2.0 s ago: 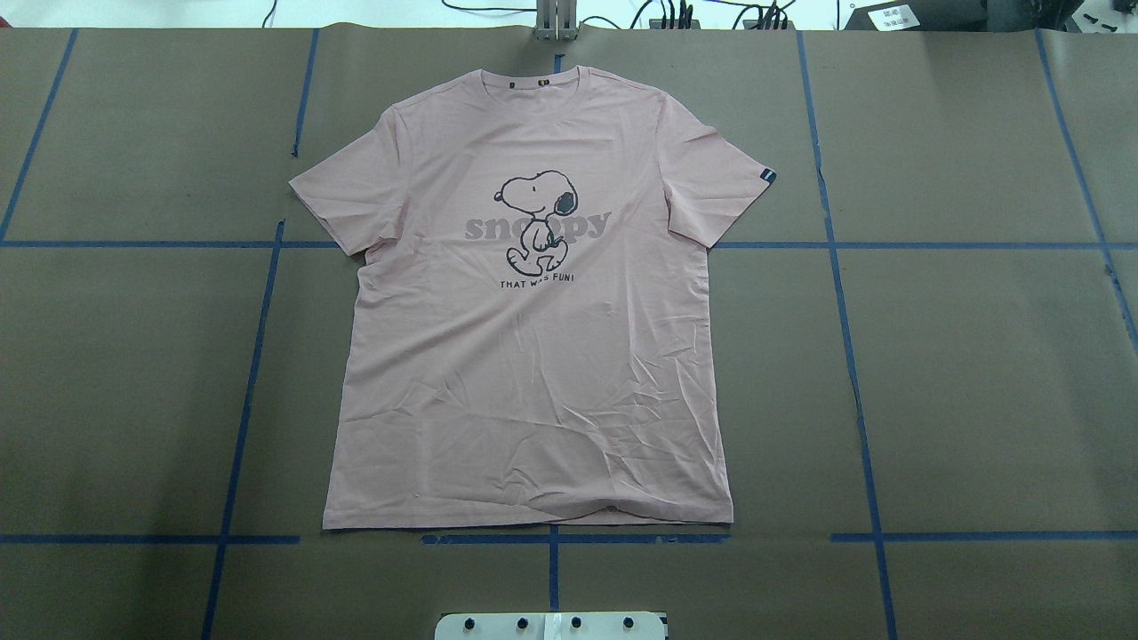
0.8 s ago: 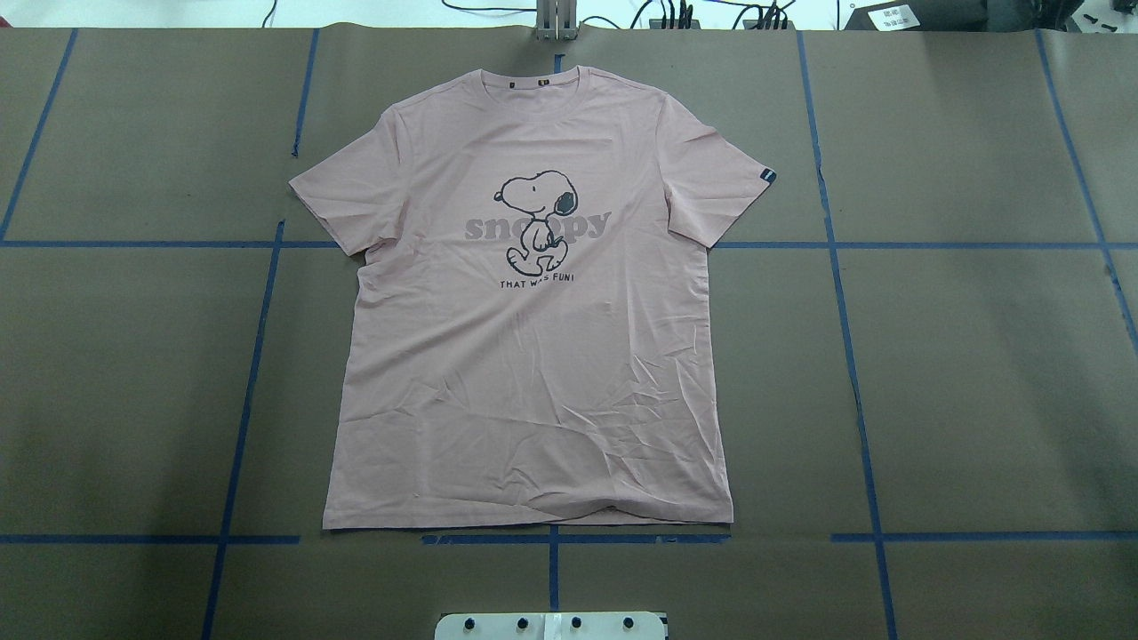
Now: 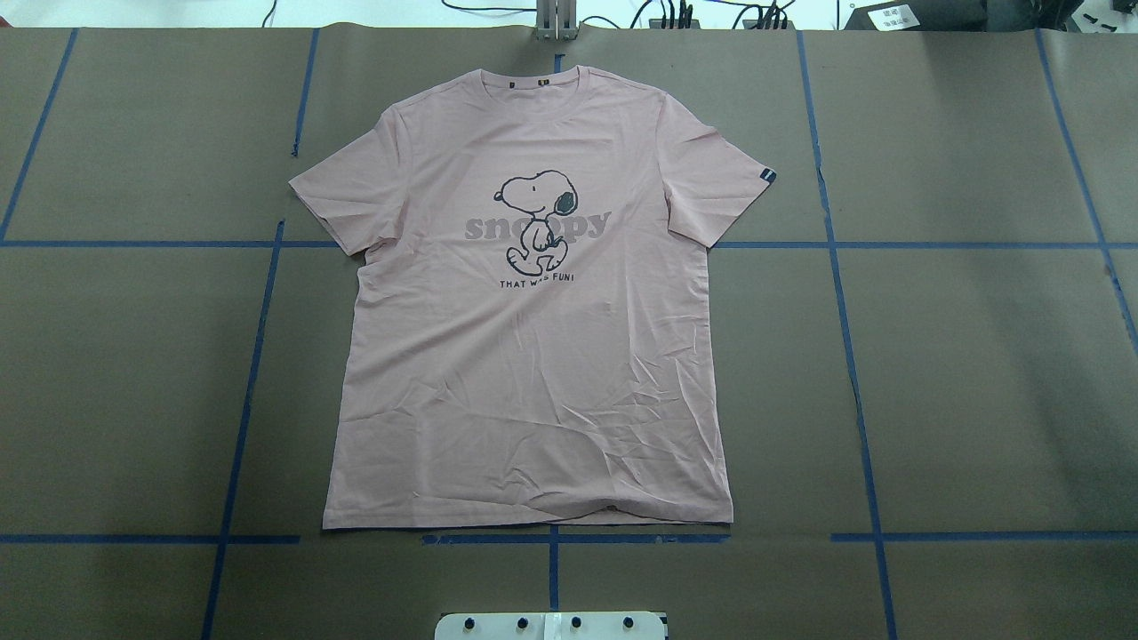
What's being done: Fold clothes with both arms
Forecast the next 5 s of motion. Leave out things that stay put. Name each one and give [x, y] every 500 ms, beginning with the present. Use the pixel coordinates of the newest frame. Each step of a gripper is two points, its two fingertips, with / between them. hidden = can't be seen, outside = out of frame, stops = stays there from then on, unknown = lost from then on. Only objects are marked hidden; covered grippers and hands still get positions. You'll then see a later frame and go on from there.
robot's right gripper: outside [1033, 91]/[1102, 83] [865, 91]/[926, 93] [778, 131]/[816, 136] [755, 159]/[791, 162] [752, 163]/[785, 166] [755, 167]/[785, 170] [755, 171]/[782, 173] [755, 172]/[777, 174] [738, 154]/[739, 154] [668, 144]/[669, 144]

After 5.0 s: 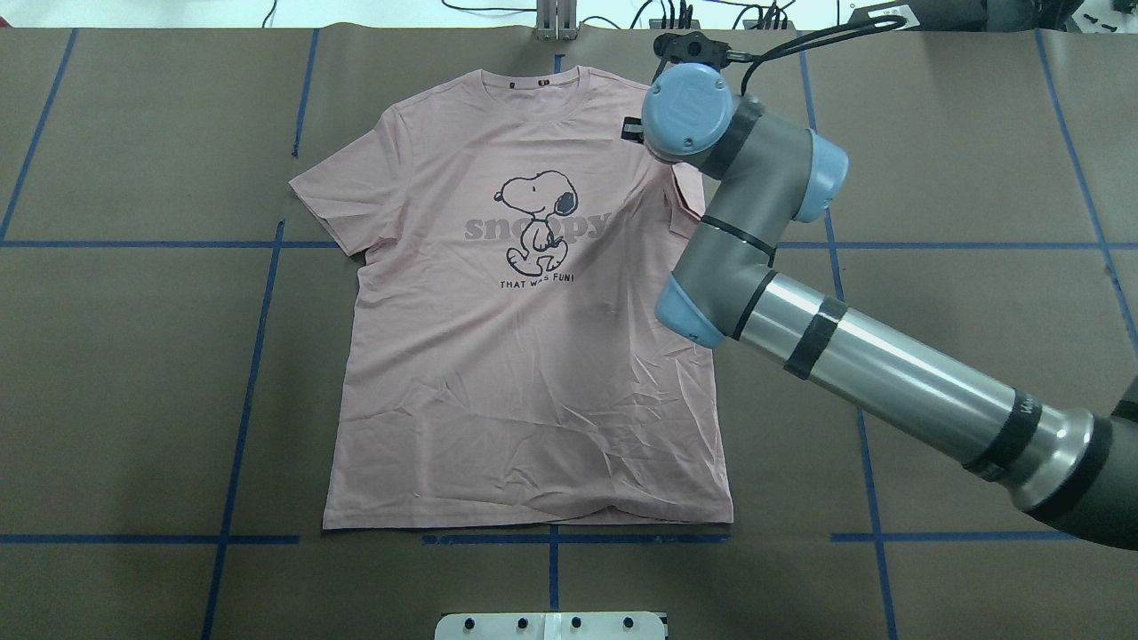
robot's left gripper: outside outside outside/[24, 104] [78, 94]/[131, 121] [190, 123]/[235, 135] [261, 152]/[300, 158] [284, 168]/[321, 175] [286, 173]/[319, 179] [291, 175]/[317, 180] [309, 179]/[310, 179] [331, 176]/[331, 176]
robot's right gripper: [665, 145]/[666, 145] [636, 155]/[638, 155] [616, 131]/[655, 136] [676, 70]/[744, 71] [860, 56]/[928, 43] [971, 74]/[1032, 57] stops

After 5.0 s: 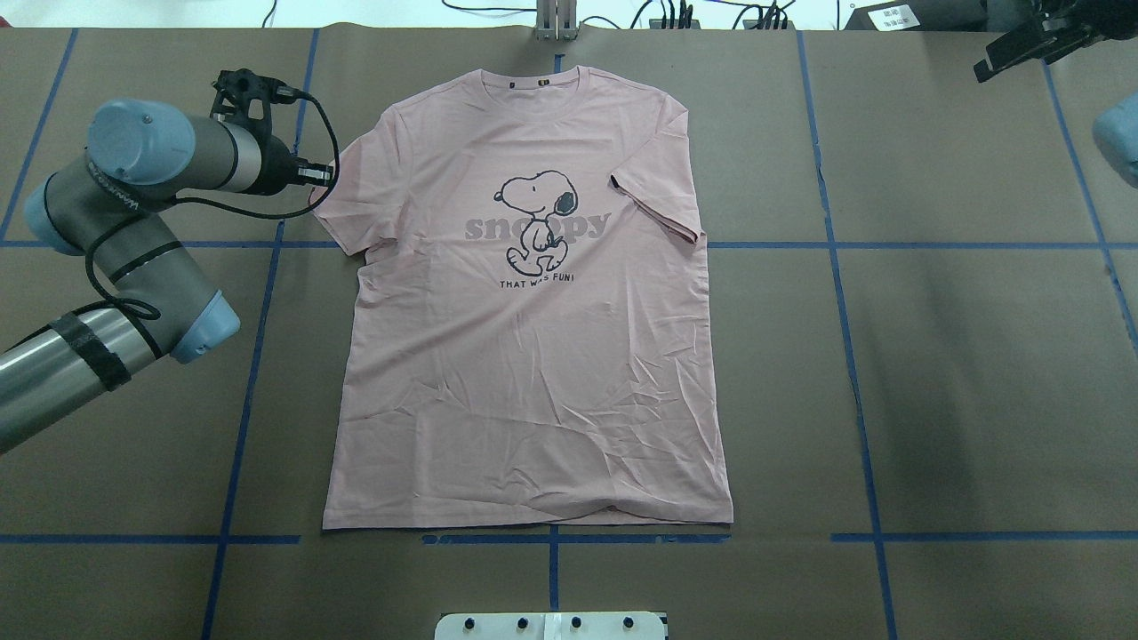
robot's left gripper: [333, 175]/[333, 175] [396, 154]/[397, 154] [440, 149]/[441, 149] [412, 150]/[454, 157] [376, 181]/[439, 194] [367, 314]/[430, 322] [336, 426]/[381, 426] [318, 484]/[364, 485] [321, 503]/[360, 504] [323, 509]/[358, 509] [327, 511]/[355, 511]
robot's right gripper: [977, 75]/[1040, 58] [976, 74]/[1039, 58] [975, 75]/[1038, 59] [944, 77]/[1009, 67] [818, 158]/[887, 161] [775, 332]/[847, 338] [754, 426]/[828, 430] stops

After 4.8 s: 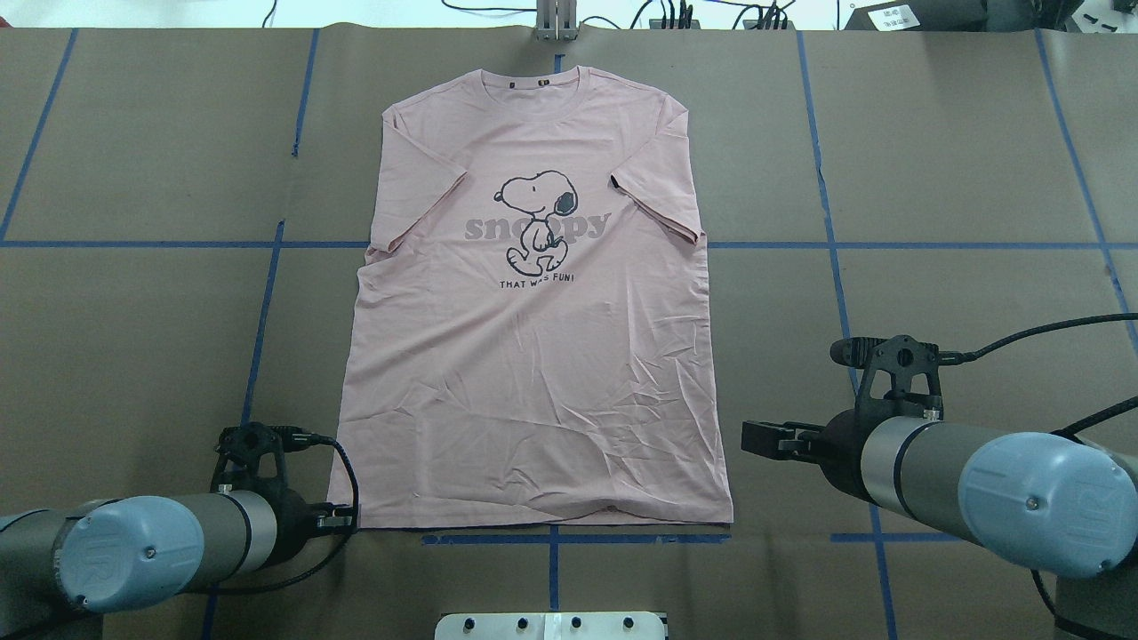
robot's left gripper: [325, 510]/[357, 511] [327, 512]/[355, 513] [331, 514]/[353, 514] [339, 515]/[346, 515] [357, 515]/[358, 515] [368, 515]/[370, 515] stops
robot's right gripper: [750, 430]/[824, 435] [750, 431]/[824, 435] [750, 430]/[824, 435] [747, 437]/[821, 441] [721, 470]/[779, 475] [691, 490]/[744, 496] [679, 485]/[725, 491] [693, 480]/[739, 486] [702, 488]/[746, 495] [701, 502]/[741, 508] [718, 505]/[724, 506]

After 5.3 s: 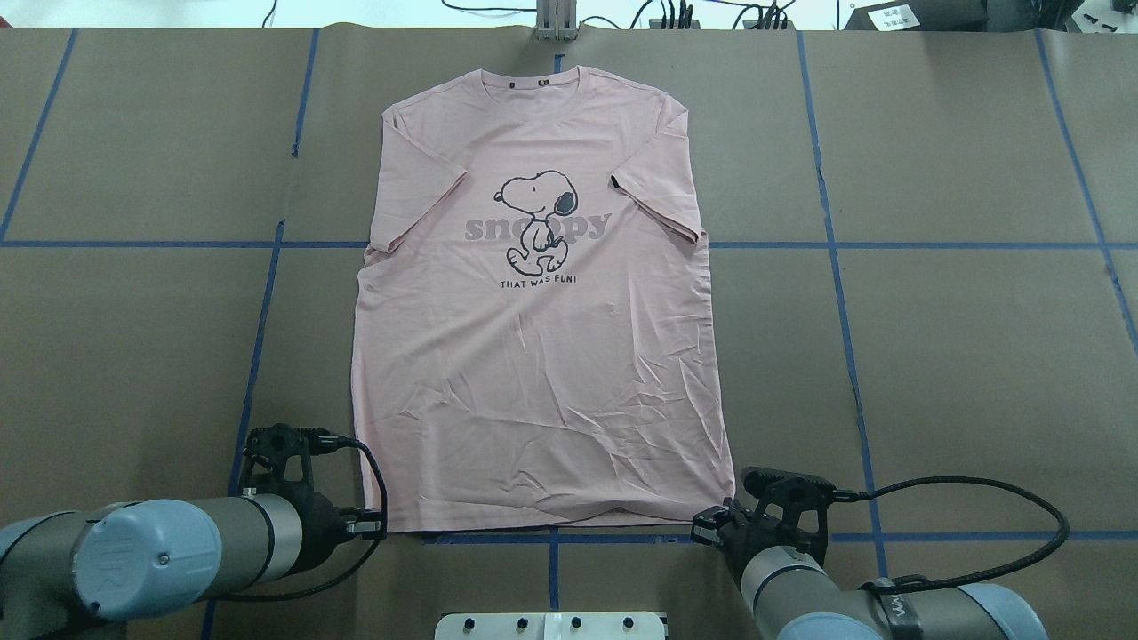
pink Snoopy T-shirt: [539, 311] [557, 332] [557, 374] [554, 383] [548, 332] [544, 319] [541, 308] stops
robot's left gripper: [373, 515]/[375, 515] [379, 523]/[380, 523] [315, 577]/[317, 577] [360, 452]/[362, 452] [368, 312]/[369, 312] [357, 225]/[359, 225] [361, 202]/[362, 203] [358, 208]/[360, 208] [350, 206]/[372, 209] [297, 251]/[360, 262] [350, 383]/[390, 383]
robot's right gripper: [727, 505]/[728, 505] [764, 511]/[766, 512] [819, 535]/[821, 535] [766, 459]/[767, 459] [728, 294]/[730, 294] [701, 211]/[702, 211] [696, 193]/[697, 193] [707, 191]/[708, 191] [689, 188]/[722, 191] [677, 184]/[741, 183] [689, 187]/[754, 186]

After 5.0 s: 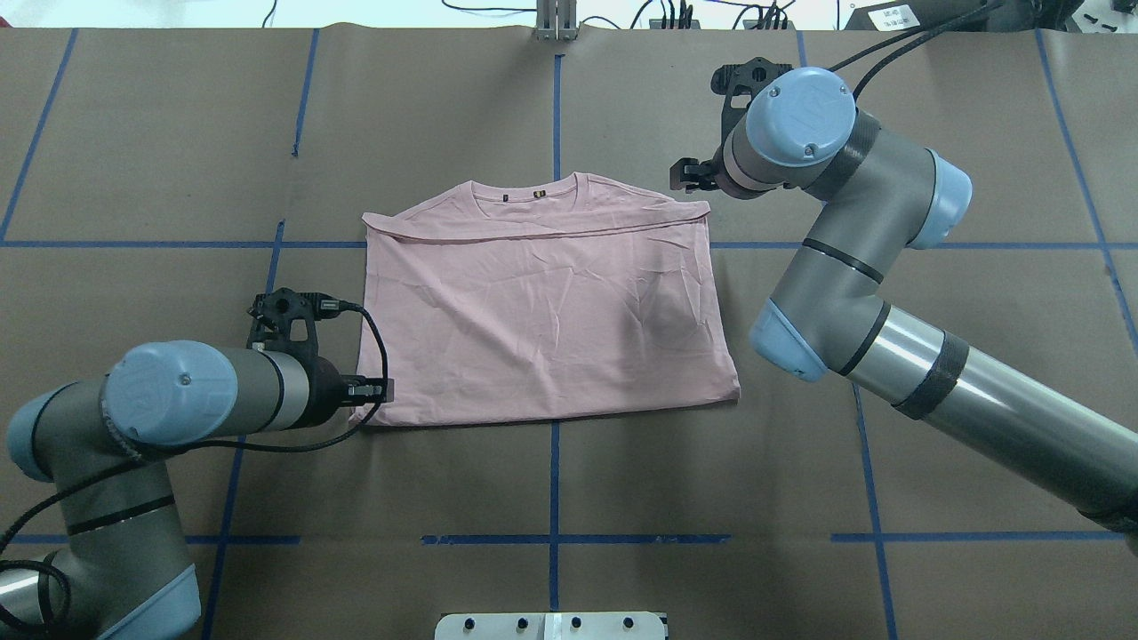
pink Snoopy T-shirt: [541, 306] [541, 306] [541, 306] [541, 306] [512, 296] [474, 283] [445, 267] [423, 248] [401, 230] [391, 222] [391, 222]
robot's left gripper: [352, 387]/[391, 387] [363, 415]/[397, 415] [358, 418]/[385, 418] [359, 419]/[382, 419] [358, 407]/[359, 407] [266, 281]/[266, 281] [264, 128]/[265, 128] [252, 81]/[256, 83] [208, 88]/[258, 112] stops
robot's right gripper: [689, 187]/[754, 186] [689, 186]/[754, 186] [690, 185]/[755, 185] [690, 186]/[755, 186] [690, 187]/[755, 187] [688, 188]/[753, 188] [686, 188]/[751, 188] [678, 185]/[744, 187] [596, 193]/[659, 205] [517, 214]/[565, 229] [498, 232]/[541, 244]

